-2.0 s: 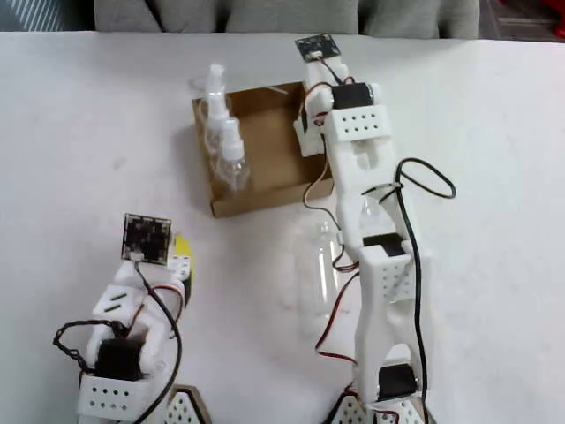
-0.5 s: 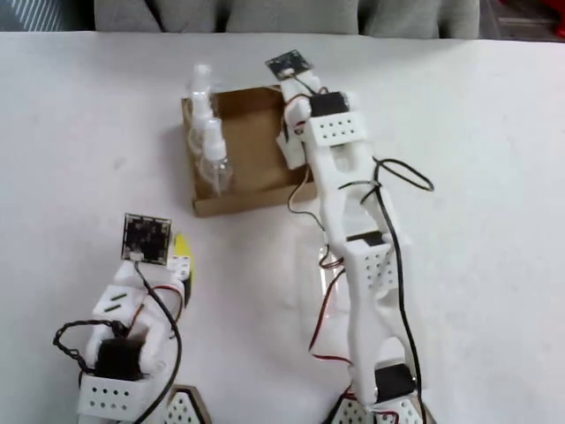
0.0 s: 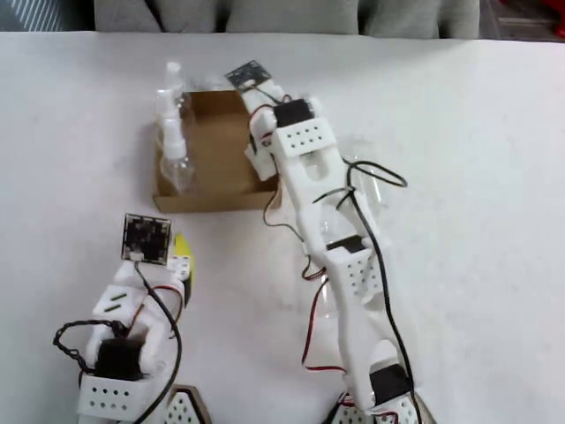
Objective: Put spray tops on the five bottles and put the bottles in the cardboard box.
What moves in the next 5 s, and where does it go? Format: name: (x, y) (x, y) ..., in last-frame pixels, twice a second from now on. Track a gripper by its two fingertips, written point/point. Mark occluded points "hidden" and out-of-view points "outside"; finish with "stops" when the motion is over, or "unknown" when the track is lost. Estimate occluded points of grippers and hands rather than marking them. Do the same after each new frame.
cardboard box: (217, 150) (177, 151) (141, 165) (135, 170) stops
clear bottle with spray top: (177, 97) (141, 95) (94, 117) (90, 121) stops
clear bottle with spray top: (171, 126) (132, 124) (90, 146) (85, 149) stops
clear bottle with spray top: (177, 157) (132, 155) (94, 177) (87, 181) stops
right gripper: (264, 158)/(274, 154) (222, 170)/(230, 163) (188, 184)/(196, 176) (187, 183)/(195, 175) (223, 147)/(236, 138) (248, 119)/(265, 108) (232, 122)/(251, 107) (235, 120)/(253, 107) (229, 125)/(244, 114) (222, 130)/(234, 120) (239, 130)/(251, 122)

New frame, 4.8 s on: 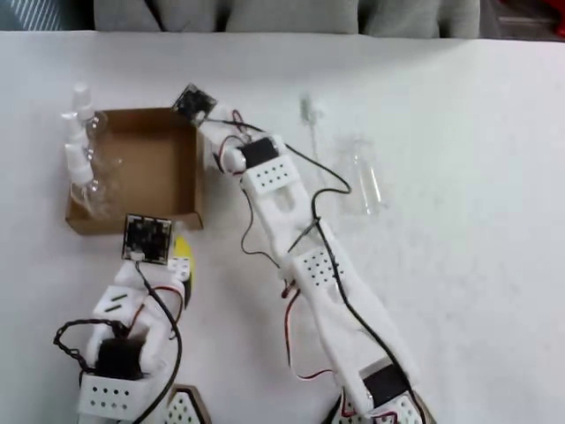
white spray top with tube: hidden (280, 95) (281, 94) hidden hidden (242, 115) (237, 119) (232, 123) (226, 127) stops
white spray top with tube: (313, 130) hidden hidden hidden hidden (282, 130) hidden hidden hidden hidden hidden
right gripper: (218, 133)/(229, 124) (270, 125)/(285, 119) (290, 114)/(308, 107) (286, 111)/(307, 99) (283, 117)/(303, 103) (283, 116)/(303, 102) (269, 116)/(288, 101) (250, 116)/(270, 101) (235, 118)/(255, 103) (234, 128)/(252, 113) (230, 130)/(249, 115)

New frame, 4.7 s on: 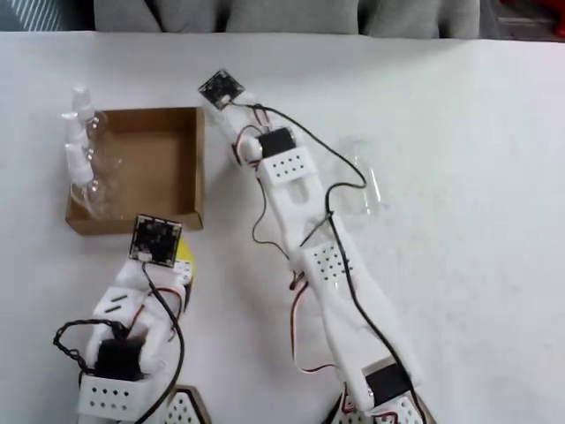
left gripper: (172, 235)/(180, 237) (172, 235)/(180, 237) (172, 235)/(180, 237) (172, 235)/(180, 237) (172, 235)/(180, 237) (172, 235)/(180, 238) (172, 235)/(180, 238) (172, 235)/(180, 238) (172, 235)/(180, 238) (172, 234)/(180, 236) (182, 224)/(191, 225)
right gripper: (233, 132)/(252, 117) (228, 129)/(247, 114) (222, 126)/(242, 111) (217, 124)/(237, 108) (231, 125)/(251, 112) (242, 126)/(262, 115) (242, 126)/(263, 115) (242, 126)/(262, 116) (244, 129)/(266, 122) (245, 116)/(267, 112) (266, 133)/(287, 127)

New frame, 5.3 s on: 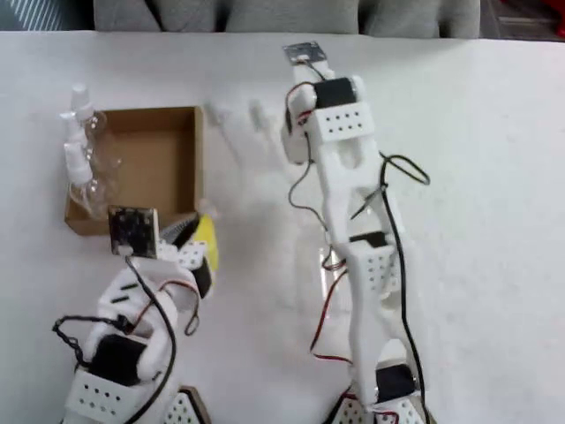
white spray top with tube: (223, 129) (223, 129) (223, 129) (223, 129) hidden hidden hidden hidden hidden hidden (259, 229)
left gripper: (198, 215)/(207, 216) (221, 163)/(235, 163) (225, 145)/(252, 149) (227, 130)/(266, 138) (219, 119)/(257, 126) (214, 113)/(253, 119) (228, 128)/(255, 133) (242, 143)/(256, 146) (249, 189)/(265, 194) (246, 234)/(274, 241) (230, 235)/(267, 241)
right gripper: (298, 145)/(319, 140) (348, 189)/(364, 189) (406, 241)/(424, 245) (448, 282)/(470, 290) (445, 280)/(466, 288) (445, 280)/(466, 288) (445, 280)/(466, 288) (445, 279)/(466, 287) (445, 279)/(466, 287) (440, 270)/(463, 277) (405, 255)/(435, 256)

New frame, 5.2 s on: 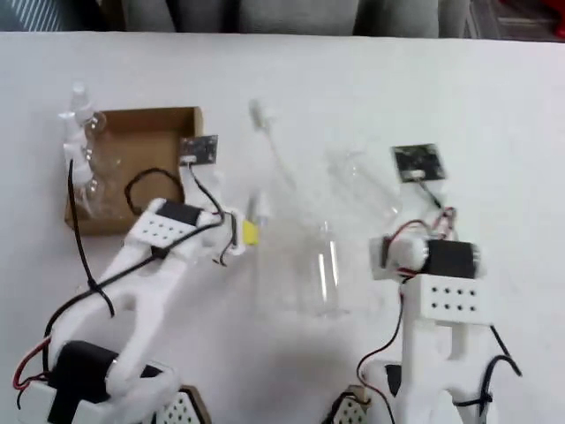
clear open bottle: (325, 270) (325, 270) (322, 269) (321, 265) (321, 264) (320, 263) (326, 263) (333, 263) (341, 263) (353, 262) (347, 266)
right gripper: (378, 253)/(411, 249) (315, 244)/(351, 236) (311, 248)/(350, 240) (312, 246)/(352, 246) (309, 248)/(349, 242) (307, 250)/(345, 239) (314, 251)/(352, 240) (323, 251)/(361, 241) (332, 252)/(371, 243) (329, 255)/(368, 244) (325, 250)/(363, 235)

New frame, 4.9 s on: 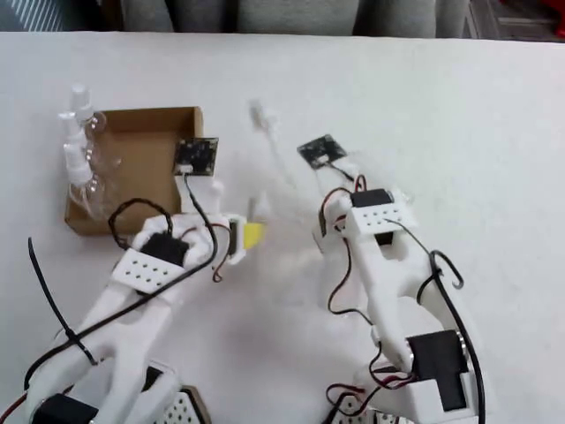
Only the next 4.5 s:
white spray top with tube: (259, 229) (259, 229) (259, 229) (259, 229) (259, 229) (259, 229) (259, 229) (248, 222) (234, 198) (212, 120)
clear open bottle: (347, 265) (348, 268) (353, 269) (356, 265) (355, 257) (355, 254) (355, 254) (355, 254) (329, 231) (291, 213)
left gripper: (226, 226)/(264, 229) (226, 226)/(264, 229) (227, 226)/(265, 229) (227, 226)/(265, 229) (230, 222)/(267, 225) (238, 203)/(274, 206) (249, 196)/(282, 200) (250, 195)/(267, 199) (238, 173)/(253, 176) (197, 93)/(217, 92)
right gripper: (322, 251)/(360, 235) (336, 246)/(376, 237) (334, 249)/(375, 247) (334, 249)/(373, 252) (338, 242)/(373, 244) (340, 237)/(373, 238) (340, 237)/(373, 238) (340, 237)/(373, 238) (305, 208)/(343, 203) (255, 189)/(295, 175)

